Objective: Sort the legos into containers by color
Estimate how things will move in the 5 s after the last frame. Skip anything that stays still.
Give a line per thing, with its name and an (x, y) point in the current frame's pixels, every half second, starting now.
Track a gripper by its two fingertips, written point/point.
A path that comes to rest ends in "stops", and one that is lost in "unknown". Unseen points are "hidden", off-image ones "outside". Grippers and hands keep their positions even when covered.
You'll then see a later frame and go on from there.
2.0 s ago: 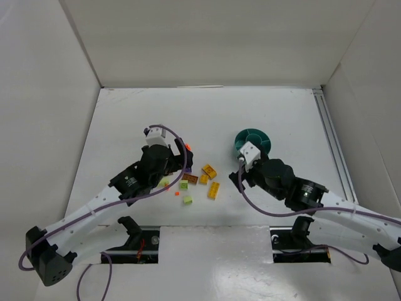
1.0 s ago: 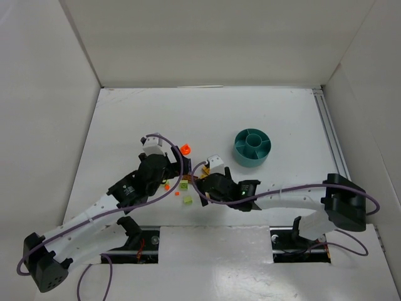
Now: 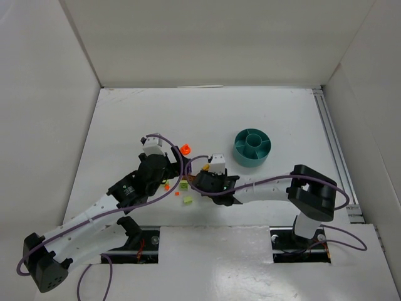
long yellow brick: hidden (214, 191) hidden (237, 124) (236, 125) (236, 130) (239, 135) (241, 141) stops
robot's left gripper: (165, 163)/(188, 159) (166, 163)/(188, 160) (170, 162)/(192, 161) (175, 162)/(197, 162) (179, 162)/(201, 164) (181, 165)/(203, 168) (183, 166)/(204, 169) (192, 162)/(213, 167) (199, 167)/(220, 166) (202, 170)/(219, 166) (207, 169)/(215, 167)
robot's right gripper: (206, 185)/(217, 184) (211, 185)/(218, 184) (225, 152)/(233, 149) (231, 126)/(236, 120) (232, 122)/(236, 116) (233, 133)/(237, 127) (231, 136)/(238, 125) (240, 127)/(256, 110) (272, 136)/(296, 129) (276, 142)/(300, 137) (280, 143)/(304, 139)

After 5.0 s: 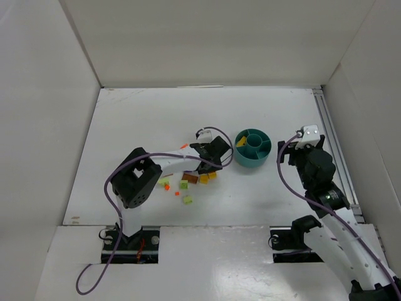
medium yellow brick: (211, 172) (217, 160) hidden hidden hidden hidden hidden (243, 137) stops
robot's left gripper: (207, 169)/(215, 167) (210, 157)/(217, 156) (228, 123)/(235, 123) (234, 119)/(240, 118) (236, 122)/(243, 120) (237, 128)/(244, 126) (235, 129)/(245, 126) (209, 129)/(232, 122) (163, 163)/(185, 154) (158, 173)/(178, 162) (156, 177)/(176, 166)
robot's right gripper: (280, 143)/(304, 139) (282, 145)/(307, 140) (285, 150)/(310, 145) (286, 150)/(311, 146) (286, 150)/(311, 146) (286, 151)/(311, 147) (286, 151)/(311, 147) (272, 153)/(294, 142) (216, 184)/(221, 163) (202, 183)/(205, 164) (200, 178)/(202, 170)

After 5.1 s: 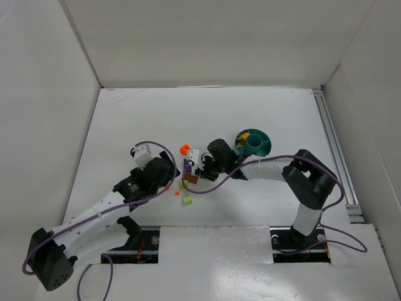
robot's left gripper: (155, 178)/(175, 167) (155, 177)/(175, 166) (157, 174)/(177, 164) (160, 167)/(180, 158) (161, 165)/(181, 157) (161, 164)/(182, 156) (161, 164)/(182, 155) (162, 164)/(183, 156) (159, 169)/(180, 160) (156, 176)/(175, 165) (157, 181)/(176, 169)
robot's right gripper: (200, 176)/(201, 170) (212, 156)/(215, 149) (236, 142)/(241, 137) (238, 135)/(242, 130) (240, 134)/(244, 129) (242, 131)/(247, 126) (241, 136)/(248, 127) (238, 130)/(248, 118) (211, 164)/(221, 145) (192, 207)/(193, 186) (191, 211)/(190, 193)

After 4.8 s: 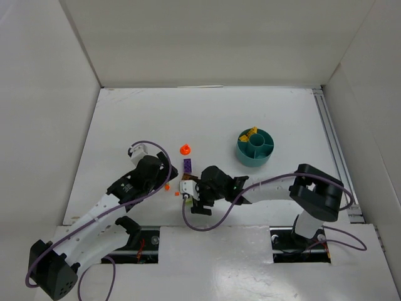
robot's left gripper: (157, 181)/(176, 169) (157, 181)/(176, 170) (157, 181)/(176, 170) (167, 180)/(187, 173) (170, 180)/(191, 175) (170, 183)/(192, 179) (174, 185)/(196, 182) (174, 184)/(196, 182) (173, 185)/(192, 182) (182, 182)/(189, 181) (185, 169)/(192, 168)
robot's right gripper: (193, 212)/(192, 193) (187, 203)/(186, 195) (188, 200)/(187, 194) (231, 153)/(234, 149) (272, 134)/(277, 132) (267, 136)/(272, 133) (265, 136)/(273, 132) (266, 131)/(278, 125) (275, 138)/(289, 132) (277, 143)/(291, 137) (259, 155)/(271, 142)

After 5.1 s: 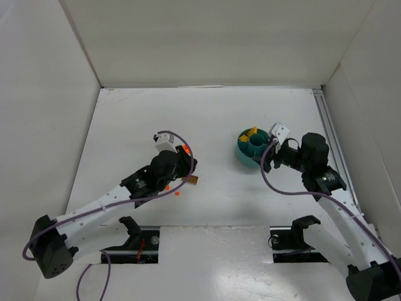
square lime green brick: hidden (205, 148) (207, 146) (219, 139) (235, 131) (272, 125) hidden hidden hidden (266, 144) (266, 144)
robot's left gripper: (189, 161)/(195, 160) (201, 143)/(206, 142) (202, 140)/(207, 139) (203, 139)/(208, 138) (195, 142)/(212, 139) (171, 152)/(192, 142) (159, 167)/(178, 155) (157, 170)/(177, 158) (157, 172)/(176, 160) (155, 179)/(175, 167) (157, 189)/(174, 176)
robot's right gripper: (251, 156)/(262, 141) (208, 165)/(215, 148) (201, 151)/(209, 137) (202, 144)/(205, 138) (207, 141)/(211, 136) (268, 127)/(274, 125) (270, 131)/(275, 129) (266, 135)/(271, 133) (263, 137)/(273, 133) (269, 130)/(285, 124) (270, 138)/(287, 132)

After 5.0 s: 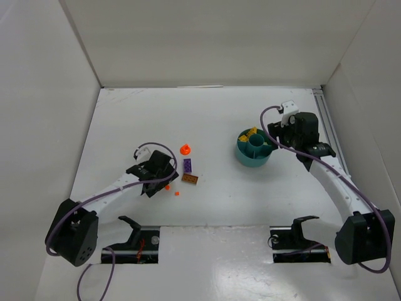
robot's left gripper: (157, 189)/(174, 176) (159, 185)/(168, 177) (161, 182)/(168, 176) (170, 155)/(176, 151) (190, 149)/(195, 147) (195, 150)/(199, 150) (196, 152)/(200, 152) (196, 152)/(200, 152) (193, 152)/(203, 152) (177, 152)/(194, 147) (163, 159)/(182, 150)
robot's right gripper: (270, 138)/(286, 132) (273, 138)/(290, 133) (273, 140)/(290, 134) (241, 155)/(250, 138) (204, 176)/(207, 154) (196, 167)/(200, 146) (196, 161)/(201, 143) (195, 156)/(197, 146) (195, 153)/(197, 146) (210, 144)/(213, 139) (270, 128)/(274, 126)

